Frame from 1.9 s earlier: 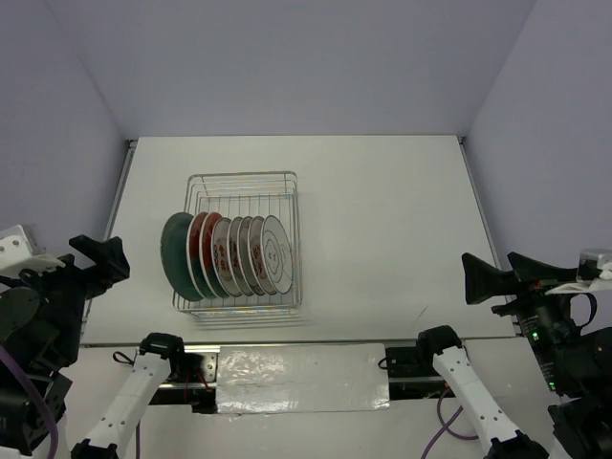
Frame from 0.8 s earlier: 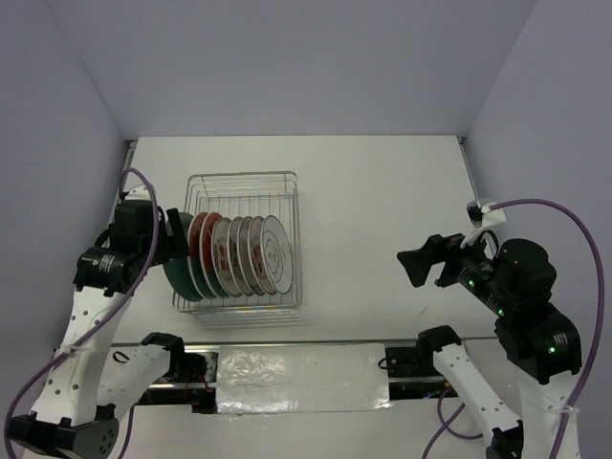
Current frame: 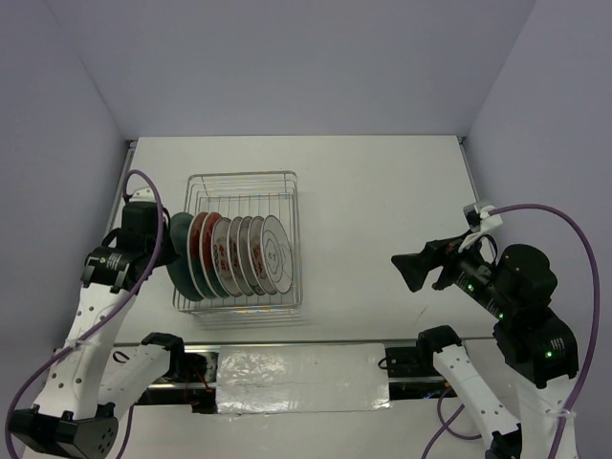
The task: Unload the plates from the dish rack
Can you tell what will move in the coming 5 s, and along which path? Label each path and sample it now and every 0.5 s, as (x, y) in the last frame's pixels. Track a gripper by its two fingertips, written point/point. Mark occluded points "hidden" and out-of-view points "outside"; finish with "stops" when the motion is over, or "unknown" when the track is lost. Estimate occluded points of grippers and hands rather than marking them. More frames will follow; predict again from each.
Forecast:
plain green plate: (186, 256) (167, 229) (138, 180) (260, 160) (283, 175) (335, 170) (376, 168) (370, 179) (373, 182) stops
robot's left gripper: (166, 250)/(169, 249) (152, 231)/(155, 231) (110, 178)/(113, 177) (212, 152)/(213, 151) (240, 164)/(241, 164) (250, 162)/(256, 156) (159, 165)/(193, 161) (139, 216)/(178, 214) (161, 224)/(198, 222) (163, 239)/(190, 236) (176, 244)/(192, 242)
robot's right gripper: (393, 253)/(424, 241) (393, 252)/(424, 240) (390, 244)/(421, 233) (362, 197)/(379, 190) (338, 181)/(352, 178) (327, 180)/(327, 180) (395, 179)/(396, 181) (385, 174)/(389, 182) (393, 181)/(417, 197) (380, 177)/(413, 187) (377, 207)/(410, 214)

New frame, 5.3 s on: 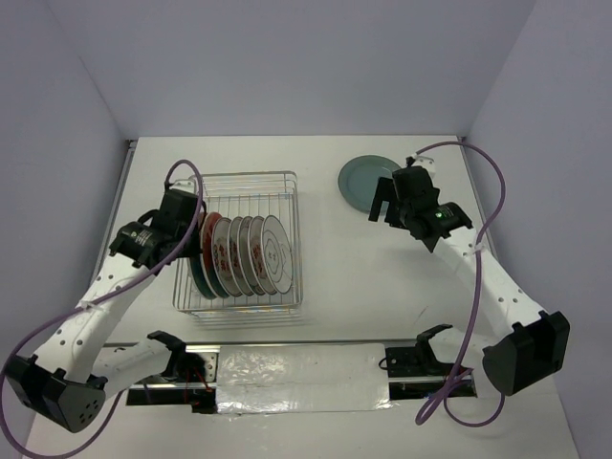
red plate with teal flower: (204, 255) (202, 253) (201, 208) (244, 157) (289, 162) (308, 173) (325, 173) (377, 168) (378, 174) (374, 178) (366, 178)
robot's left gripper: (185, 244)/(191, 244) (185, 242)/(187, 242) (153, 199)/(157, 199) (193, 149)/(196, 149) (268, 177)/(270, 177) (271, 166)/(273, 166) (267, 161)/(283, 161) (176, 157)/(213, 153) (158, 217)/(196, 218) (154, 229)/(193, 229) (165, 233)/(204, 233)
robot's right gripper: (376, 211)/(410, 218) (378, 210)/(412, 216) (379, 204)/(414, 210) (324, 187)/(344, 185) (325, 169)/(340, 165) (343, 167)/(363, 162) (351, 176)/(351, 176) (395, 177)/(396, 179) (394, 176)/(397, 181) (387, 189)/(405, 198) (379, 193)/(401, 199)

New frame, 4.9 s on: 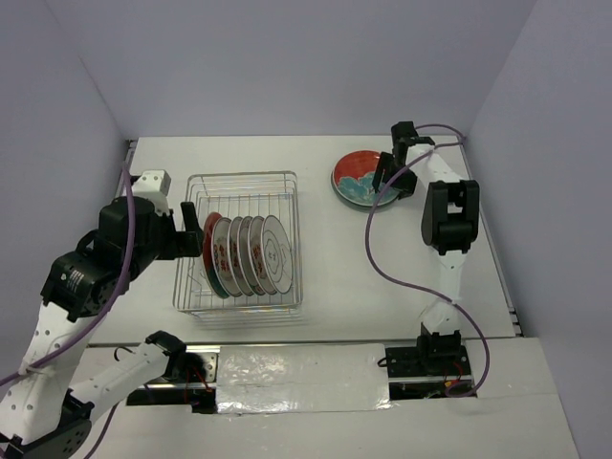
red plate with teal flower: (217, 254) (217, 254) (217, 254) (217, 254) (217, 254) (216, 254) (203, 231) (219, 196) (293, 168) (303, 165) (309, 169)
robot's left gripper: (164, 233)/(202, 233) (178, 239)/(213, 238) (190, 240)/(210, 240) (186, 234)/(208, 233) (188, 242)/(205, 241) (198, 246)/(202, 246) (188, 218)/(191, 218) (175, 166)/(179, 166) (258, 160)/(260, 160) (266, 167)/(268, 166) (272, 168)/(273, 168)
robot's right gripper: (377, 192)/(399, 198) (386, 178)/(413, 183) (381, 205)/(410, 208) (375, 209)/(403, 210) (370, 213)/(398, 213) (367, 216)/(395, 216) (367, 216)/(395, 216) (355, 203)/(383, 203) (332, 180)/(355, 175) (356, 182)/(370, 179) (352, 181)/(356, 177)

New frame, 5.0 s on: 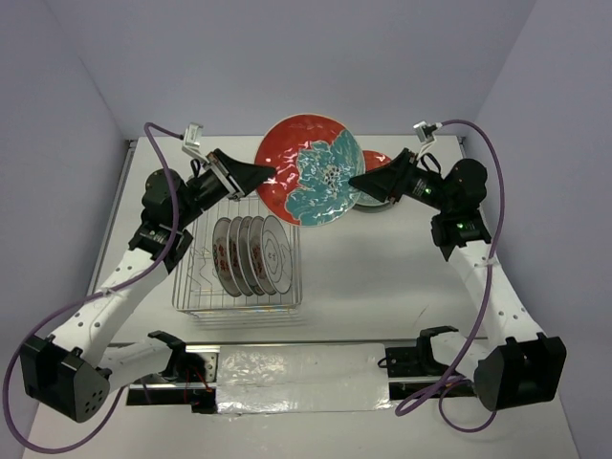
red plate with teal flower: (310, 169) (338, 168) (381, 172) (372, 174) (363, 174) stops
white plate with red characters: (229, 256) (229, 256) (229, 256) (229, 256) (229, 256) (229, 256) (229, 256) (224, 246) (214, 221) (227, 174) (277, 174)
robot's left gripper: (272, 168)/(274, 168) (253, 154)/(277, 150) (138, 185)/(178, 182) (157, 227)/(196, 228) (158, 227)/(198, 227) (166, 234)/(205, 234) (198, 243)/(222, 243) (208, 246)/(213, 245) (192, 219)/(192, 219) (183, 155)/(183, 155) (257, 174)/(257, 174)
robot's right gripper: (350, 179)/(353, 176) (354, 168)/(355, 169) (400, 182)/(401, 184) (394, 179)/(398, 184) (375, 182)/(395, 188) (381, 193)/(406, 200) (383, 184)/(414, 190) (382, 198)/(413, 204) (391, 193)/(424, 200) (356, 189)/(382, 188) (332, 178)/(346, 176)

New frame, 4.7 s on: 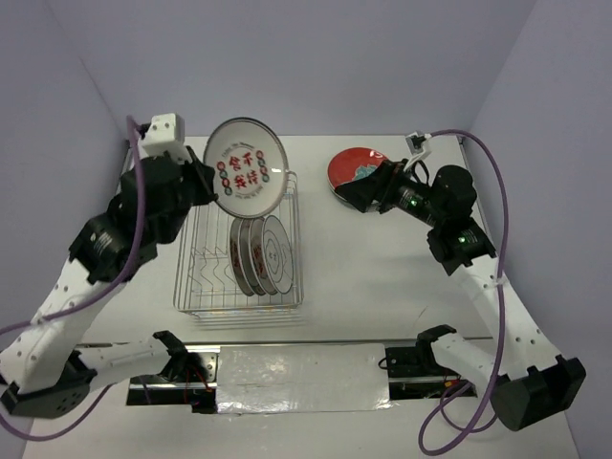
white plate with red characters: (246, 168) (293, 177) (332, 209) (358, 256) stops
white plate with red characters: (243, 255) (243, 255) (243, 255) (243, 255) (243, 255) (243, 255) (243, 255) (242, 256) (233, 227) (229, 178) (282, 182)
robot's left gripper: (212, 168)/(212, 168) (271, 178)/(271, 178) (235, 164)/(268, 159) (207, 225)/(238, 227) (220, 240)/(245, 244) (217, 238)/(243, 240) (215, 236)/(236, 236) (226, 243)/(228, 243) (213, 228)/(214, 228) (184, 163)/(186, 163) (250, 185)/(251, 185)
robot's right gripper: (337, 187)/(354, 183) (333, 178)/(344, 176) (372, 196)/(373, 196) (375, 253)/(380, 257) (380, 250)/(405, 257) (397, 243)/(424, 250) (395, 244)/(423, 251) (396, 241)/(424, 247) (396, 235)/(425, 241) (376, 220)/(408, 224) (341, 205)/(356, 198)

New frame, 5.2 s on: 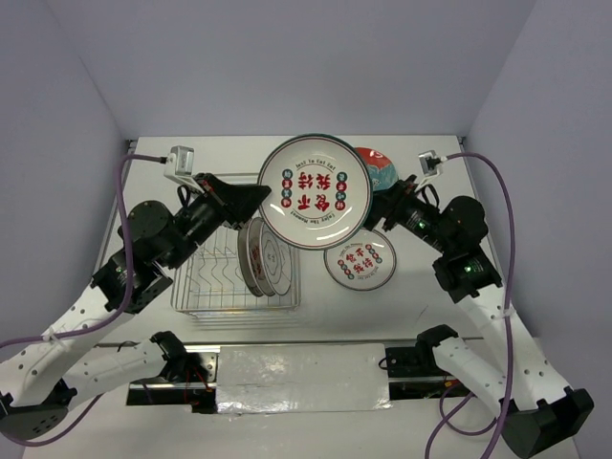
white plate with red characters: (315, 191) (310, 203) (312, 214) (351, 214) (355, 249) (364, 255) (359, 254) stops
white plate with green lettered rim: (253, 256) (253, 256) (253, 256) (253, 256) (253, 256) (253, 256) (253, 256) (253, 256) (245, 258) (227, 217) (238, 158)
robot's left gripper: (267, 186)/(268, 186) (268, 198)/(269, 198) (272, 197)/(275, 197) (231, 194)/(267, 191) (215, 222)/(252, 225) (209, 238)/(244, 240) (215, 246)/(243, 248) (222, 249)/(241, 249) (227, 246)/(229, 246) (206, 205)/(208, 205) (204, 152)/(207, 151)
robot's right gripper: (343, 199)/(357, 194) (363, 175)/(380, 173) (349, 201)/(349, 201) (389, 216)/(389, 216) (381, 245)/(386, 247) (384, 249)/(408, 254) (385, 237)/(412, 242) (387, 233)/(414, 239) (388, 237)/(416, 242) (391, 229)/(419, 234) (359, 221)/(384, 221)

